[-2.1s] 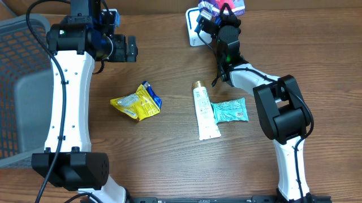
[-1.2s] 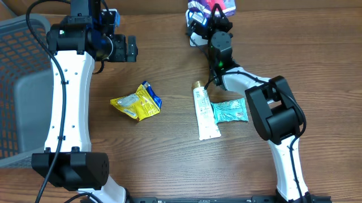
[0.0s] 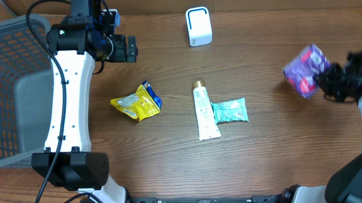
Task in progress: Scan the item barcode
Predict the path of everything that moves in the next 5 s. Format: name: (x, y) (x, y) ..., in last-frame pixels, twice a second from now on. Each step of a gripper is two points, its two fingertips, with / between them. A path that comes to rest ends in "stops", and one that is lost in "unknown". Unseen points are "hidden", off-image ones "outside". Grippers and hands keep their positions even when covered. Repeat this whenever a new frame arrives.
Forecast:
purple pack: (307, 71) (305, 94) (306, 98) stops
white tube with gold cap: (205, 111) (205, 111) (205, 111) (205, 111) (205, 111) (205, 111) (204, 112) (202, 113) (196, 115) (198, 109) (206, 89)
robot's right gripper: (315, 79)/(316, 81) (306, 89)/(317, 110) (295, 68)/(315, 86) (225, 79)/(247, 75) (204, 103)/(221, 97) (199, 100)/(211, 95) (197, 107)/(209, 106) (194, 109)/(203, 108) (195, 110)/(197, 110) (196, 106)/(197, 106) (204, 78)/(205, 78)

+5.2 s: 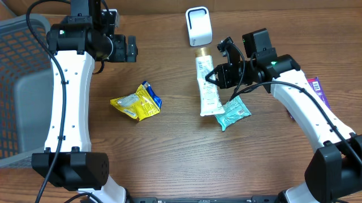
white tube with gold cap: (208, 83) (230, 34) (223, 19) (217, 17) (211, 15) (213, 15) (215, 16) (216, 16) hidden (299, 56) (306, 71)
robot's right gripper: (208, 78)/(209, 78) (231, 27)/(232, 27) (219, 15)/(220, 15) (212, 21)/(213, 21) (206, 21)/(206, 20) (220, 17)/(221, 17) (214, 25)/(215, 24) (214, 23)/(214, 23) (272, 9)/(272, 9) (305, 57)/(305, 57) (311, 70)/(311, 70)

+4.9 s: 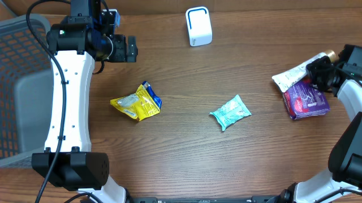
teal packet: (231, 113) (231, 113) (231, 113) (231, 113) (230, 113) (226, 114) (223, 115) (221, 117) stops
robot's right gripper: (309, 69)/(309, 69) (307, 69)/(312, 76) (292, 67)/(300, 77) (241, 103)/(252, 109) (248, 117)/(254, 120) (239, 103)/(245, 106) (219, 103)/(225, 105) (217, 95)/(222, 97) (217, 93)/(223, 95) (221, 93)/(227, 95) (226, 98)/(234, 101)

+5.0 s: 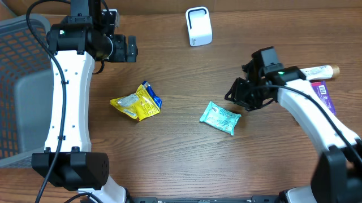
teal packet: (220, 118) (220, 118) (220, 118) (218, 117) (213, 114) (212, 99) (214, 69) (219, 27) (218, 14) (212, 16) (207, 18)
robot's right gripper: (226, 98)/(234, 101) (230, 113)/(245, 120) (228, 118)/(242, 125) (222, 118)/(232, 125) (222, 118)/(224, 120) (218, 107)/(219, 107) (224, 72)/(226, 71) (230, 9)/(232, 9) (219, 16)/(220, 14) (209, 18)/(210, 17) (205, 19)/(206, 17)

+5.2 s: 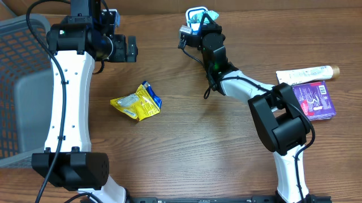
teal packet: (204, 19) (221, 30) (246, 42) (285, 44) (294, 50) (300, 53) stops
robot's left gripper: (104, 53)/(135, 52) (104, 53)/(135, 52) (104, 53)/(135, 52) (104, 53)/(135, 52) (104, 53)/(135, 52) (104, 53)/(135, 52) (104, 53)/(135, 52) (104, 53)/(135, 52) (87, 53)/(117, 45) (67, 49)/(98, 37) (67, 50)/(98, 37)
robot's right gripper: (206, 18)/(206, 17) (218, 16)/(219, 14) (261, 48)/(263, 48) (310, 51)/(311, 52) (317, 62)/(322, 68) (308, 65)/(322, 77) (237, 62)/(252, 66) (195, 75)/(211, 74) (152, 104)/(171, 98) (141, 106)/(159, 96) (149, 106)/(157, 101)

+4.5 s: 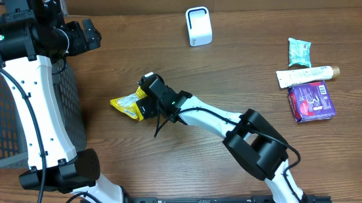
yellow and blue snack bag: (138, 103) (137, 102) (157, 102) (188, 89) (194, 87) (188, 88) (183, 91) (184, 90) (186, 88) (185, 88) (180, 88)
robot's right gripper: (141, 106)/(159, 96) (149, 106)/(157, 101) (168, 108)/(168, 108) (205, 93)/(211, 91) (196, 80)/(196, 80) (185, 89)/(185, 89) (177, 99)/(177, 99) (178, 93)/(178, 93) (180, 71)/(180, 71) (181, 82)/(181, 82) (176, 86)/(176, 86)

